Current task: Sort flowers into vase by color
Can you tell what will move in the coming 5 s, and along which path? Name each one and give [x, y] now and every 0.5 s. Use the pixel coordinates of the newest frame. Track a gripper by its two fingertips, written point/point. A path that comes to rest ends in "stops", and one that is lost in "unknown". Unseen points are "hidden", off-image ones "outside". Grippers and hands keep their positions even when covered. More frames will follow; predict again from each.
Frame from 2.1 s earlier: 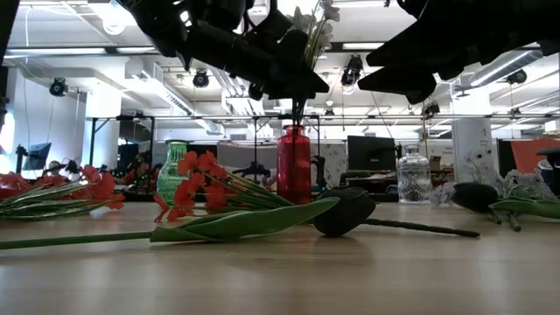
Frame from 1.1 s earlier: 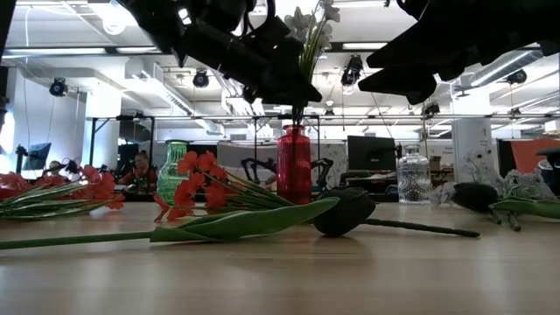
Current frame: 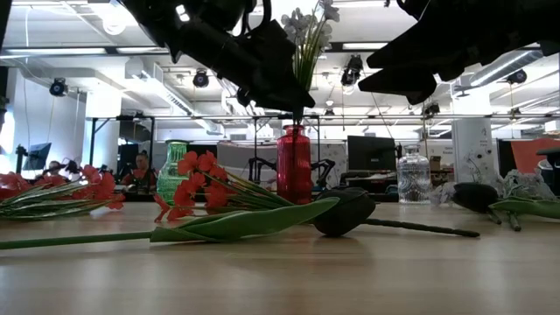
robot's left gripper: [301, 108]/[312, 104] [295, 111]/[305, 106] [288, 113]/[298, 108] [269, 115]/[278, 111] [250, 111]/[257, 104] [242, 86]/[249, 80] [227, 48]/[228, 35] [220, 36]/[222, 22] [220, 41]/[222, 25] [219, 49]/[222, 29] [217, 52]/[220, 32]
robot's right gripper: [365, 65]/[358, 86] [365, 65]/[358, 86] [365, 65]/[358, 86] [365, 65]/[358, 86] [364, 63]/[357, 85] [358, 57]/[354, 81] [373, 86]/[377, 111] [447, 138]/[459, 156] outside outside outside

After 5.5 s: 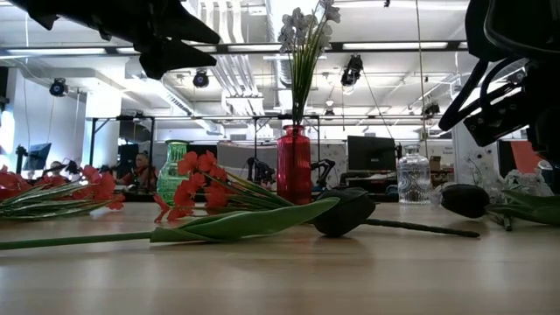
black tulip: [505, 206] [475, 148] [445, 90] [417, 45] [403, 35] [393, 39] [389, 47] [396, 49] [398, 54] [398, 57] [398, 60]
robot's right gripper: outside outside [452, 93]/[452, 93] [409, 42]/[410, 42] [399, 15]/[399, 15] [385, 21]/[385, 21] [379, 38]/[379, 39] [396, 40]/[396, 40] [394, 49]/[395, 49] stops

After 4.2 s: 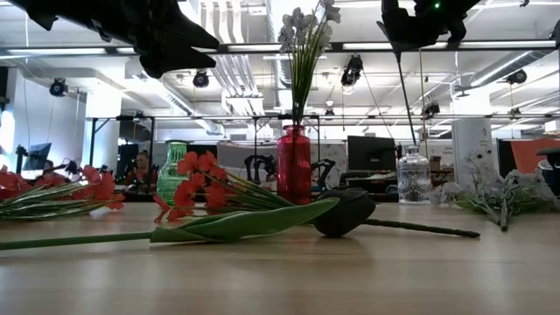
black tulip: [398, 56] [398, 57] [398, 61] [398, 69] [395, 80] [390, 88] [389, 93] [388, 96] [388, 99] [389, 101] [392, 103]
robot's right gripper: [395, 50]/[396, 50] [395, 50]/[395, 50] [395, 53]/[395, 53] [397, 64]/[397, 64] [391, 78]/[392, 78] [388, 87]/[388, 87] [386, 91]/[387, 91] [385, 96]/[385, 96] [385, 96]/[385, 96] [381, 96]/[389, 95] [384, 92]/[395, 90]

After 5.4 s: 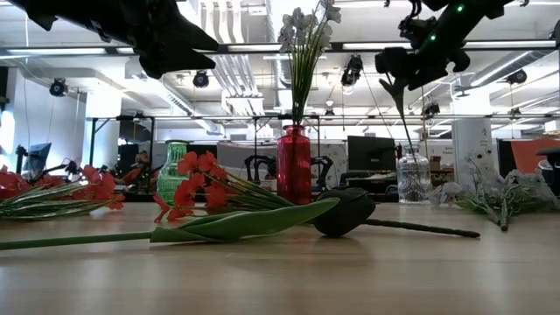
red flower bunch: [57, 198] [57, 198] [57, 198] [57, 198] [57, 198] [57, 198] [57, 198] [57, 198] [57, 198] [57, 198] [77, 199]
robot's left gripper: [214, 63]/[217, 48] [214, 63]/[217, 48] [211, 58]/[211, 29] [200, 51]/[202, 9] [132, 101]/[150, 85] [21, 99]/[40, 89] outside/[5, 130] outside/[0, 187] outside/[8, 205] outside/[2, 219] outside
robot's right gripper: [395, 89]/[409, 88] [398, 87]/[412, 87] [404, 74]/[418, 76] [404, 57]/[416, 64] [417, 55]/[427, 62] [416, 56]/[427, 63] stops

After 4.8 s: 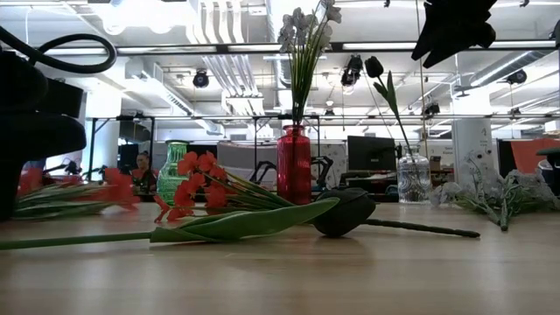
red flower bunch: [64, 198] [96, 201] [99, 186] [126, 112] [159, 34] [134, 3] [123, 2] hidden hidden hidden [211, 2]
robot's left gripper: outside outside outside [66, 103]/[66, 103] [126, 45]/[126, 45] outside outside outside outside outside outside
robot's right gripper: [415, 59]/[425, 66] [415, 59]/[425, 66] [415, 59]/[425, 66] [415, 60]/[425, 66] [417, 66]/[427, 72] [420, 66]/[429, 72] [417, 65]/[426, 70] [411, 60]/[420, 66] [412, 34]/[415, 45] outside/[421, 3] outside

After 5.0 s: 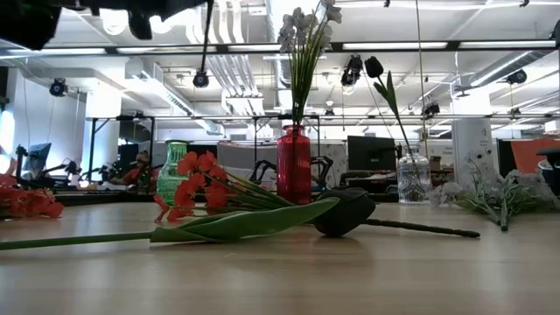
red flower bunch: [211, 2] [208, 19] [194, 34] [192, 43] [194, 44] [194, 47] [194, 52] [193, 55] [195, 59] stops
robot's left gripper: outside [208, 41]/[208, 41] [191, 65]/[191, 65] [186, 82]/[186, 82] [186, 82]/[186, 82] [189, 82]/[189, 82] [187, 86]/[187, 86] [186, 89]/[186, 89] [187, 92]/[187, 92] stops

